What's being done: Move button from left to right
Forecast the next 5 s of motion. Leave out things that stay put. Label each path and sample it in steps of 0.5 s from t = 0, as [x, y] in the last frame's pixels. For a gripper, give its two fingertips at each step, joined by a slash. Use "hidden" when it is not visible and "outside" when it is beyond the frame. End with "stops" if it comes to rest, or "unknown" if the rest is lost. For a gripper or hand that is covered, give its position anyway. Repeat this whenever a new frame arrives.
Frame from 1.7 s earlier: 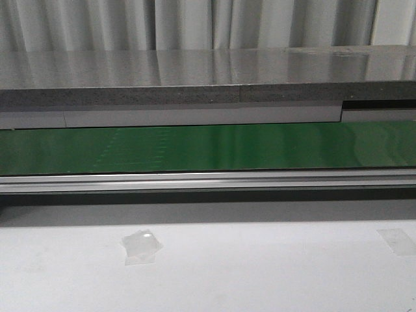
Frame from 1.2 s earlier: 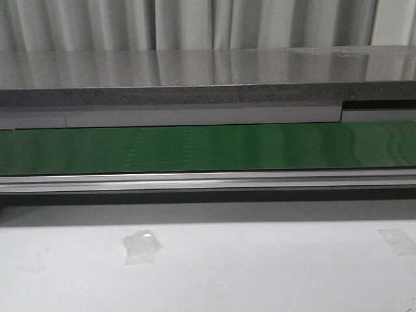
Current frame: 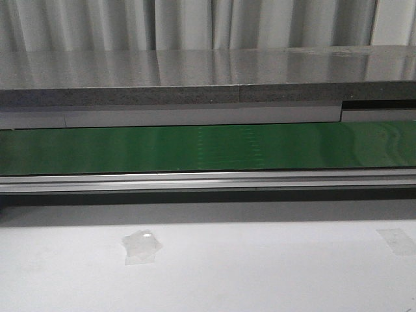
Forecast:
yellow push button with black body: hidden [0, 138] [22, 139] [45, 141] [68, 142] [97, 142] [127, 141] [159, 141] [191, 140] [220, 139] [251, 139]
robot's right gripper: outside outside outside outside outside outside outside outside outside outside [380, 53]/outside

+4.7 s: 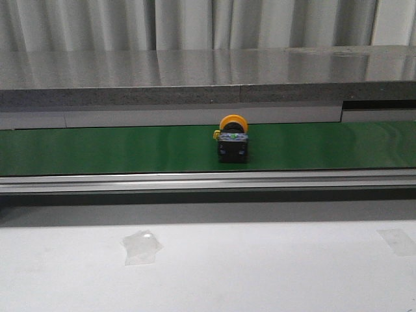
yellow push button with black body: [233, 139] [263, 138] [296, 137] [330, 137] [375, 109] [411, 84] hidden hidden hidden hidden hidden
robot's right gripper: outside [343, 73]/[394, 76] [299, 122]/[342, 120] [301, 146]/[339, 142] [326, 128]/[350, 125] outside outside outside outside outside outside

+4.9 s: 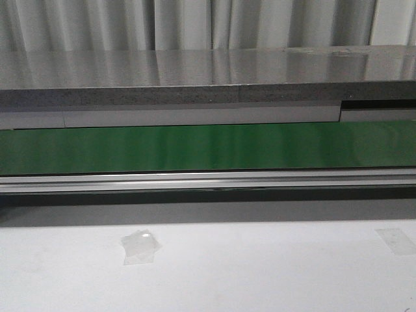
robot's right gripper: outside outside [408, 4]/outside outside outside stops

